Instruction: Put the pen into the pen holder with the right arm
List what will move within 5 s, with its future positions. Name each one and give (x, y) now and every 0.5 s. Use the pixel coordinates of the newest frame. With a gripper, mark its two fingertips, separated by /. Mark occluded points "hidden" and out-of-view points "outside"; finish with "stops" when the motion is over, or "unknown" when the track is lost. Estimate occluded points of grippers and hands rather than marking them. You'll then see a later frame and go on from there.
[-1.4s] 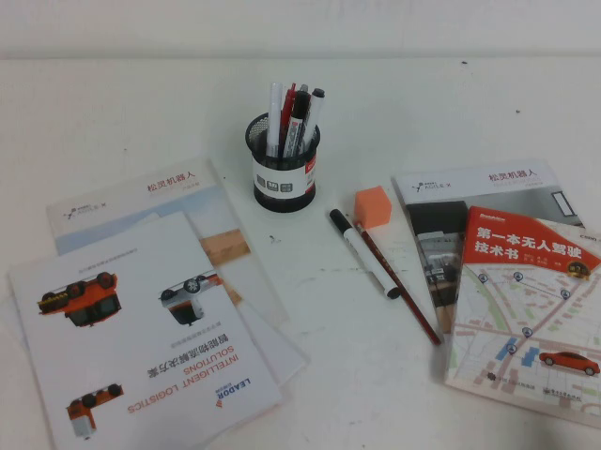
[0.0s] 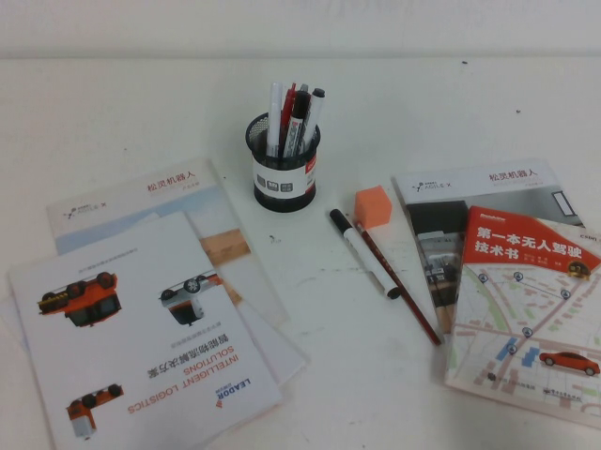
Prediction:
white marker pen with black cap: (364, 254) (364, 254) (364, 254) (364, 254) (360, 256) (347, 255) (358, 190) (333, 80) (295, 75) (286, 93) (285, 110)
robot's right gripper: outside outside (454, 241)/(454, 241) (362, 241)/(380, 229) (350, 265)/(369, 253) (346, 263)/(355, 258) (334, 193)/(345, 189) (337, 82)/(349, 78) (282, 88)/(293, 84) (280, 91)/(291, 87) (274, 97)/(290, 90)

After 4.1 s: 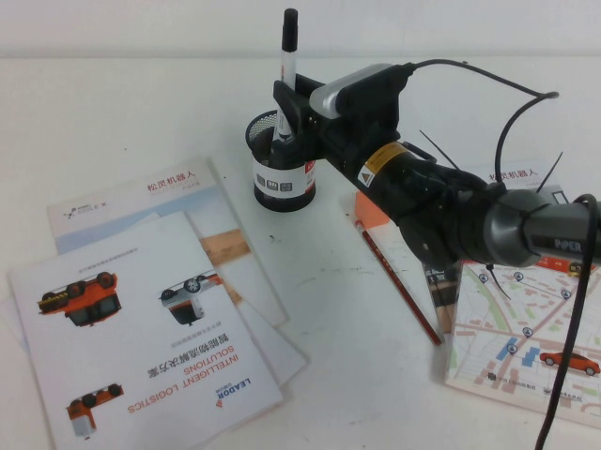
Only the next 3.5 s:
white marker pen with black cap: (287, 80) (286, 96) (285, 113) (285, 123) stops
robot's right gripper: (281, 88)/(292, 84) (278, 91)/(289, 87) (270, 101)/(296, 91) (316, 48)/(318, 48) (490, 143)/(491, 143) (580, 217)/(580, 217) outside outside

